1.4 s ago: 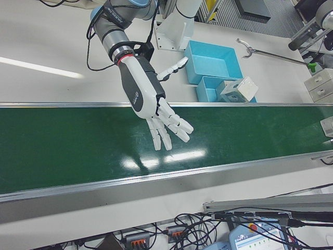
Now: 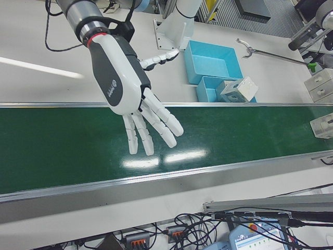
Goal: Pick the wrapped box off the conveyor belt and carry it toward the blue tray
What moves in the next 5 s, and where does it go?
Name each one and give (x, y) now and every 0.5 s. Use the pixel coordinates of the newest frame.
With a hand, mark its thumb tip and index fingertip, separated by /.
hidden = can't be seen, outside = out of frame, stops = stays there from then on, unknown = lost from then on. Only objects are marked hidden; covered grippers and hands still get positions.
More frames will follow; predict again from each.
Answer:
plastic-wrapped white box: (331, 124) (328, 124) (325, 124) (322, 124) (318, 124) (315, 124) (311, 124) (306, 124) (302, 125) (298, 125) (292, 125)
white five-fingered robot hand: (178, 51)/(181, 133) (178, 51)/(182, 123) (178, 50)/(184, 113) (175, 55)/(176, 115) (168, 63)/(163, 125) (162, 72)/(150, 135) (160, 76)/(142, 143) (158, 80)/(134, 151) (159, 78)/(135, 149) (161, 76)/(139, 147) (164, 74)/(145, 145)

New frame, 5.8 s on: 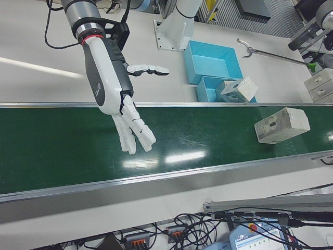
plastic-wrapped white box: (282, 126) (276, 126) (270, 126) (264, 126) (258, 127) (251, 127) (245, 127) (238, 128) (232, 128) (225, 128) (216, 129)
white five-fingered robot hand: (169, 72)/(154, 141) (169, 71)/(155, 141) (170, 70)/(157, 140) (171, 70)/(159, 140) (176, 73)/(165, 141) (186, 79)/(179, 142) (197, 85)/(193, 143) (204, 91)/(203, 145) (204, 97)/(203, 150) (204, 99)/(203, 152) (202, 99)/(202, 153)

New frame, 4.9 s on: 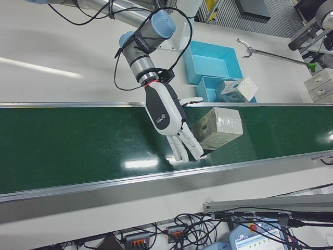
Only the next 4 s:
plastic-wrapped white box: (217, 129) (212, 129) (209, 126) (207, 121) (207, 114) (212, 102) (212, 91) (210, 80) (207, 69)
white five-fingered robot hand: (202, 99)/(202, 153) (202, 102)/(202, 155) (200, 102)/(204, 149) (198, 101)/(206, 140) (202, 96)/(209, 129) (216, 84)/(214, 115) (226, 69)/(224, 100) (234, 53)/(236, 83) (241, 36)/(249, 67)

